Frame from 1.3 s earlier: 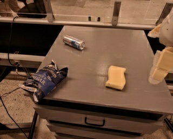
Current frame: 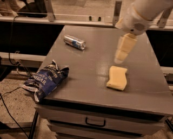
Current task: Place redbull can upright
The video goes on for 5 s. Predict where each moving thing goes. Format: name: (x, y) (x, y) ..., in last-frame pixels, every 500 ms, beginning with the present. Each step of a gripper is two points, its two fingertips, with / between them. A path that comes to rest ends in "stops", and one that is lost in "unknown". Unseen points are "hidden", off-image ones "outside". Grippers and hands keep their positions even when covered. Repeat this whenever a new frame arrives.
silver and blue Red Bull can: (74, 42) (74, 42) (74, 42) (74, 42) (74, 42) (74, 42) (74, 44) (79, 39) (85, 33) (91, 28) (97, 26)
robot gripper with yellow fingers: (118, 62)/(116, 26) (92, 52)/(95, 24) (75, 48)/(81, 26) (67, 47)/(74, 29) (65, 48)/(73, 32) (64, 48)/(71, 34) (64, 48)/(68, 39) (69, 42)/(72, 34) (74, 35)/(77, 28) (81, 28)/(84, 20) (90, 24)/(92, 16)

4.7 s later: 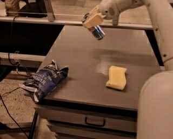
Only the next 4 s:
silver and blue Red Bull can: (94, 27) (99, 27) (98, 29) (95, 31) (95, 33) (96, 36) (97, 39) (99, 42) (100, 43)
robot gripper with yellow fingers: (84, 26)/(86, 18) (92, 24)/(94, 16) (92, 25)/(93, 18) (89, 28)/(91, 19) (89, 30)/(91, 22) (90, 33)/(94, 24) (92, 37)/(100, 25) (94, 42)/(106, 26) (98, 43)/(112, 23)

